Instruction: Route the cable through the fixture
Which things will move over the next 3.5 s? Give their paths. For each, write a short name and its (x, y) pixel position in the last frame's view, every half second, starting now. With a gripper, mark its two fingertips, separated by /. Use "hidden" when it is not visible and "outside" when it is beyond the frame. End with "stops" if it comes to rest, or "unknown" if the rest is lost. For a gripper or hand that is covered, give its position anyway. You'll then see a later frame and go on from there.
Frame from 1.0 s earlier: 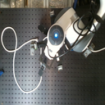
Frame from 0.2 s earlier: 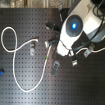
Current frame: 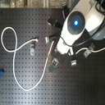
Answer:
white cable: (42, 53) (42, 53) (42, 53) (41, 53) (40, 54) stops
robot's right gripper: (66, 38)/(66, 37) (65, 38)/(66, 37) (63, 37)/(64, 37) (58, 39)/(59, 38) (60, 43)/(60, 43) (56, 41)/(57, 41) (56, 42)/(57, 42) (57, 42)/(58, 42)

